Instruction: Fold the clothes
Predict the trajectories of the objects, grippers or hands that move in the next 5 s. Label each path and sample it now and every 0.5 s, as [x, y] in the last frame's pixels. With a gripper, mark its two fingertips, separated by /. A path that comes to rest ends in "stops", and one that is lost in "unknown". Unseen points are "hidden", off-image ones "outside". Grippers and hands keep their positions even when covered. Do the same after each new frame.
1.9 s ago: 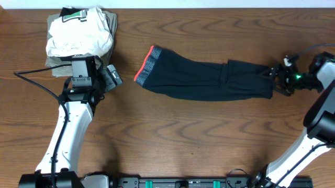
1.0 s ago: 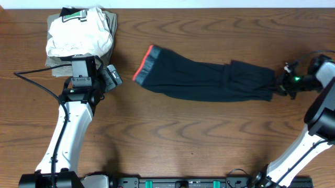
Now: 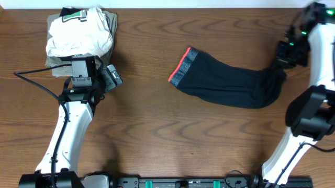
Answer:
dark pants with red-trimmed waistband: [229, 83] [220, 81] [215, 80] [210, 80] [207, 80] stops
robot's right gripper: [275, 66]/[275, 66] [237, 59]/[237, 59] [217, 60]/[217, 60] [194, 63]/[194, 63] [175, 67]/[192, 67] [168, 68]/[187, 67] [162, 64]/[180, 65] [158, 69]/[171, 69] [170, 62]/[183, 63] [174, 63]/[195, 63] [212, 51]/[242, 56]

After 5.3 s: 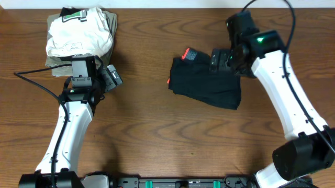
dark pants with red-trimmed waistband: [205, 80] [205, 80] [205, 80] [205, 80] [205, 80] [206, 81] [209, 81] [209, 84] [203, 85] [195, 86] [194, 86]
robot's left gripper: [94, 84]/[116, 72] [95, 88]/[116, 74] [100, 90]/[117, 73] [136, 75]/[153, 67] [160, 71]/[178, 68] [164, 71]/[181, 69] [180, 80]/[192, 80] [183, 85]/[184, 85] [172, 93]/[173, 93] [161, 92]/[170, 89] [146, 87]/[167, 79]
robot's right gripper: [213, 67]/[240, 72] [198, 72]/[214, 77] [205, 76]/[206, 76] [209, 74]/[219, 79] [216, 81]/[231, 88] [221, 82]/[238, 87] [222, 84]/[239, 90] [223, 86]/[239, 92] [224, 86]/[241, 92] [224, 84]/[242, 89] [223, 83]/[242, 89]

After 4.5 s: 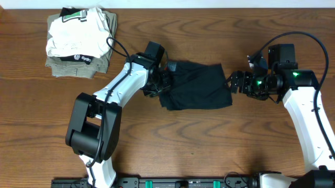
robot's left gripper: [161, 92]/[170, 89] [146, 87]/[167, 79] [152, 82]/[171, 77] [159, 80]/[165, 79] [163, 72]/[164, 72] [152, 71]/[170, 68] [137, 72]/[158, 66] [133, 76]/[156, 73] [147, 79]/[165, 77] [158, 84]/[175, 83] [172, 88]/[182, 88]
robot's right gripper: [224, 84]/[242, 89] [223, 83]/[242, 89] [219, 84]/[239, 89] [219, 84]/[239, 90] [218, 85]/[238, 90] [217, 86]/[239, 91] [220, 86]/[243, 91] [220, 86]/[243, 91] [216, 87]/[240, 91] [213, 88]/[236, 92] [213, 89]/[236, 92]

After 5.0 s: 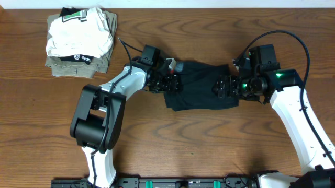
dark pants with red-trimmed waistband: [200, 86] [177, 74] [154, 63] [148, 68] [145, 72] [144, 74] [144, 74] [144, 74] [146, 72] [147, 70] [146, 67]
robot's left gripper: [172, 88]/[182, 88] [171, 84]/[171, 84] [134, 66]/[134, 66] [123, 82]/[131, 74] [117, 91]/[132, 73] [112, 81]/[128, 65] [114, 91]/[128, 78] [122, 87]/[123, 86] [122, 83]/[122, 83] [125, 72]/[126, 72] [122, 60]/[122, 60]

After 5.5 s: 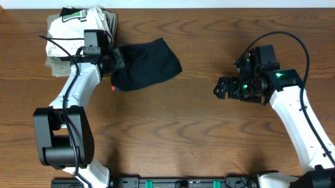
dark pants with red-trimmed waistband: [144, 65] [144, 65] [144, 65] [144, 65] [144, 65] [144, 65] [144, 65] [147, 65] [152, 66] [153, 73] [120, 70]
robot's left gripper: [112, 63]/[126, 57] [99, 63]/[121, 54] [104, 59]/[104, 59] [119, 62]/[119, 62] [113, 69]/[114, 69] [97, 58]/[110, 52] [103, 77]/[123, 68] [113, 77]/[131, 69] [130, 81]/[130, 80] [131, 88]/[131, 88] [97, 78]/[98, 77]

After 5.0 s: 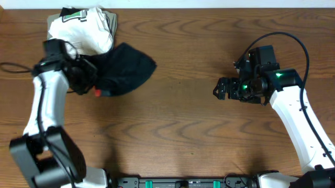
dark pants with red-trimmed waistband: [120, 70] [114, 77] [109, 83] [109, 83] [109, 83] [111, 82] [115, 79] [116, 84] [110, 85] [114, 66] [125, 44]
robot's left gripper: [97, 78]/[98, 77] [81, 95]/[88, 80] [76, 107]/[87, 85] [60, 106]/[75, 86] [73, 108]/[86, 90] [82, 99]/[93, 82] [99, 91]/[99, 90] [100, 98]/[100, 97] [88, 86]/[89, 85] [117, 57]/[118, 56] [117, 28]/[118, 28]
robot's right gripper: [214, 91]/[238, 95] [214, 91]/[238, 95] [214, 91]/[238, 95] [214, 91]/[238, 95] [214, 91]/[238, 95] [214, 91]/[237, 95] [214, 90]/[237, 94] [214, 90]/[237, 94] [213, 85]/[236, 89] [213, 85]/[236, 88] [214, 87]/[238, 91]

